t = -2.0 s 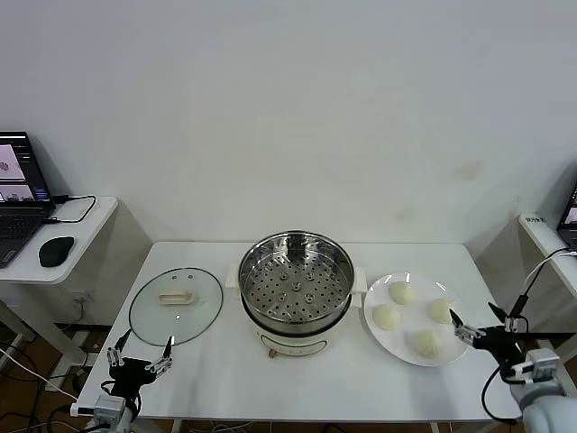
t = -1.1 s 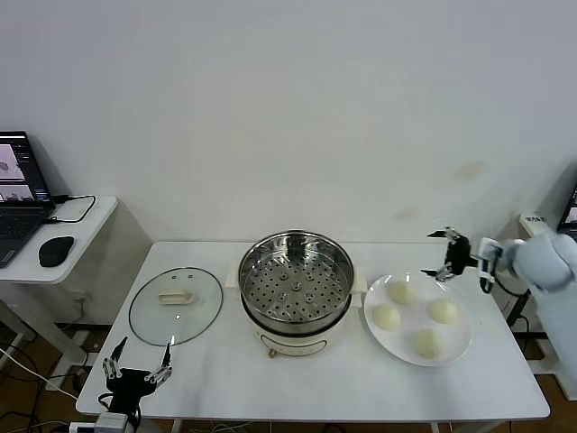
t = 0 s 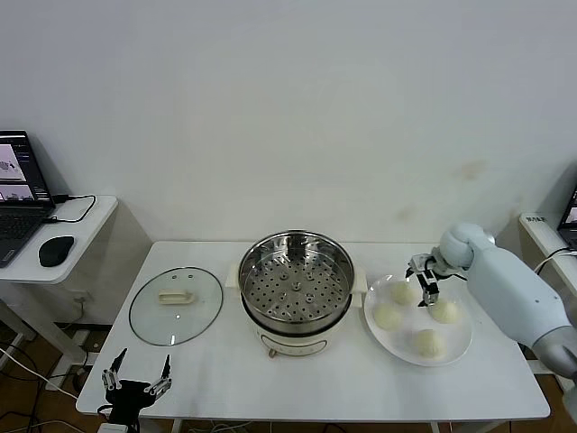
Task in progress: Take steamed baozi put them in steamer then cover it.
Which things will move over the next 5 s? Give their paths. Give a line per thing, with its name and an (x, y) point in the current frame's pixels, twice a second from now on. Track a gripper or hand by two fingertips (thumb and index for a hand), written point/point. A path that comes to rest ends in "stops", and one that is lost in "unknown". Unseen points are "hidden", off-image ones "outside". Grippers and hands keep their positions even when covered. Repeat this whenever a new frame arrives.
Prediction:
white baozi: (402, 292) (402, 292) (402, 292) (402, 290) (400, 262) (361, 219) (305, 220) (291, 237) (289, 251) (290, 256) (291, 258)
robot's right gripper: (409, 279)/(419, 307) (403, 279)/(411, 306) (402, 278)/(409, 305) (403, 281)/(408, 301) (403, 250)/(408, 271) (347, 200)/(355, 222) (292, 212)/(313, 229) (279, 235)/(304, 244) (279, 250)/(303, 256) (278, 255)/(302, 261) (281, 254)/(307, 261)

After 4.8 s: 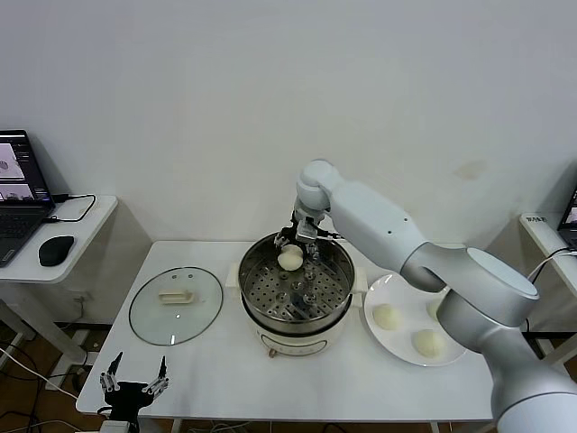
white baozi: (387, 317) (387, 317) (387, 317) (387, 317) (387, 317) (387, 317) (387, 317) (387, 317) (387, 317) (389, 315) (377, 301)
human hand: outside outside outside outside outside outside (1, 287)/(13, 276) (21, 262)/(35, 250) (34, 247)/(50, 233) stops
robot's left gripper: (123, 352)/(164, 356) (125, 353)/(166, 357) (125, 351)/(167, 356) (135, 346)/(176, 352) (136, 349)/(178, 355) (132, 356)/(174, 363) (133, 359)/(174, 365) (132, 361)/(173, 367) (133, 361)/(173, 367) (133, 362)/(173, 367) (136, 357)/(176, 363)
robot's right gripper: (281, 255)/(304, 262) (281, 247)/(311, 259) (295, 228)/(323, 248) (358, 221)/(372, 252) (408, 263)/(414, 295) (403, 292)/(408, 323) (392, 300)/(396, 330) (388, 301)/(391, 331) (389, 302)/(392, 331) (389, 307)/(392, 331) (402, 290)/(405, 313)

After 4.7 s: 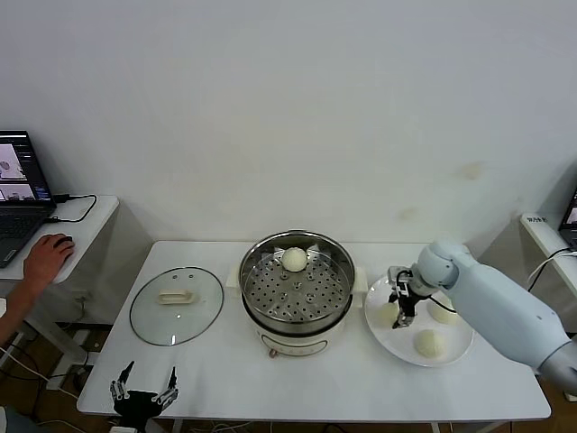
white baozi: (391, 314) (367, 292) (343, 271) (315, 263) (281, 276) (265, 282) stops
robot's left gripper: (134, 361)/(174, 366) (133, 353)/(175, 359) (128, 344)/(171, 349) (125, 339)/(168, 342) (130, 336)/(173, 339) (130, 336)/(173, 340) (132, 336)/(175, 339) (140, 340)/(181, 345) (141, 345)/(182, 349) (139, 351)/(180, 355) (140, 352)/(180, 357)
robot's right gripper: (392, 305)/(395, 328) (401, 272)/(404, 296) (361, 246)/(365, 271) (307, 258)/(312, 282) (276, 271)/(280, 294) (265, 272)/(268, 296) (272, 254)/(276, 283) (338, 245)/(345, 276) (404, 281)/(413, 314) (420, 310)/(430, 342) (422, 320)/(431, 352)

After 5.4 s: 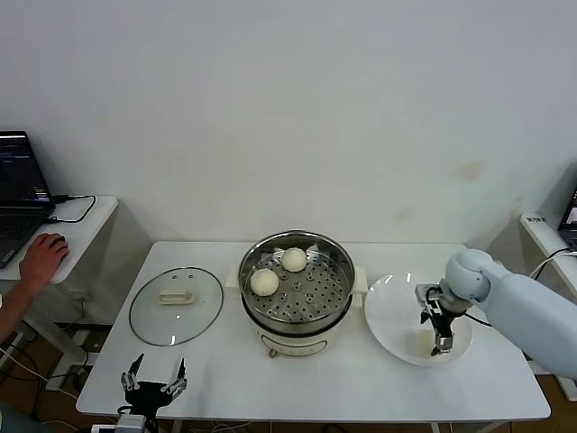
white baozi: (428, 343) (430, 339) (432, 334) (434, 330) (386, 295) (339, 260) (306, 266) (300, 281) (294, 294) (290, 306) (290, 308)
robot's left gripper: (144, 353)/(183, 358) (146, 354)/(185, 359) (147, 355)/(186, 359) (149, 350)/(189, 355) (144, 345)/(184, 349) (137, 347)/(178, 349) (129, 350)/(172, 351) (128, 346)/(171, 348) (131, 345)/(173, 347) (134, 345)/(176, 348) (136, 345)/(178, 348)
robot's right gripper: (425, 326)/(434, 357) (429, 329)/(438, 360) (434, 334)/(441, 359) (436, 320)/(442, 343) (411, 266)/(417, 289) (336, 240)/(353, 262) (296, 261)/(322, 272) (289, 277)/(316, 281) (282, 293)/(309, 293) (279, 305)/(305, 305) (275, 293)/(311, 298)

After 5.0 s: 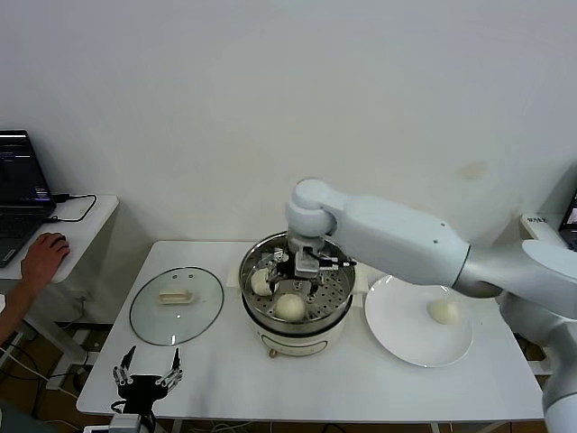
white baozi: (443, 311) (443, 311) (443, 311) (443, 311) (443, 311) (443, 311) (443, 311) (443, 311) (444, 308) (419, 273) (378, 245)
robot's left gripper: (136, 345)/(178, 348) (146, 344)/(187, 349) (155, 350)/(196, 355) (155, 359)/(195, 365) (156, 363)/(195, 368) (154, 365)/(193, 371) (154, 366)/(193, 372) (155, 368)/(193, 373) (157, 367)/(195, 373) (152, 360)/(191, 365) (150, 353)/(190, 358)
robot's right gripper: (275, 293)/(311, 298) (316, 242)/(344, 266) (409, 236)/(421, 267) (440, 272)/(448, 303) (439, 287)/(446, 317) (442, 293)/(449, 322) (442, 297)/(449, 325) (440, 298)/(447, 326) (445, 299)/(449, 320) (429, 269)/(433, 290) (376, 232)/(381, 254)

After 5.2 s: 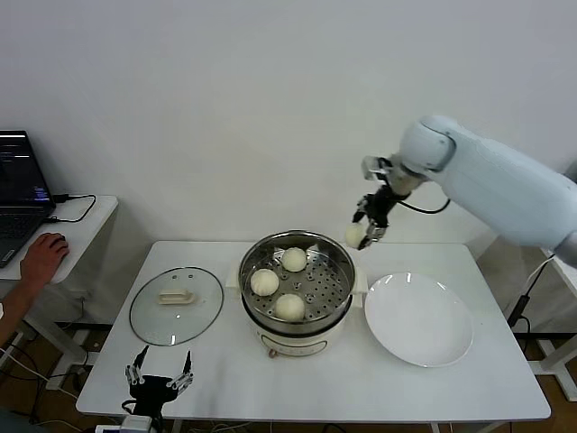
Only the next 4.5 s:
white baozi: (358, 235) (341, 253) (327, 269) (326, 275) (325, 282) stops
robot's left gripper: (149, 345)/(189, 351) (146, 334)/(188, 339) (149, 333)/(190, 339) (151, 336)/(191, 341) (151, 337)/(192, 342) (157, 335)/(197, 340) (155, 333)/(196, 338) (154, 321)/(195, 329) (156, 296)/(189, 312) (159, 287)/(174, 307)
robot's right gripper: (356, 227)/(361, 249) (326, 247)/(333, 268) (329, 263)/(334, 283) (325, 274)/(330, 294) (324, 263)/(329, 291) (339, 223)/(338, 254) (379, 173)/(356, 201) (426, 204)/(393, 214) (472, 271)/(437, 269) (490, 299)/(453, 294)

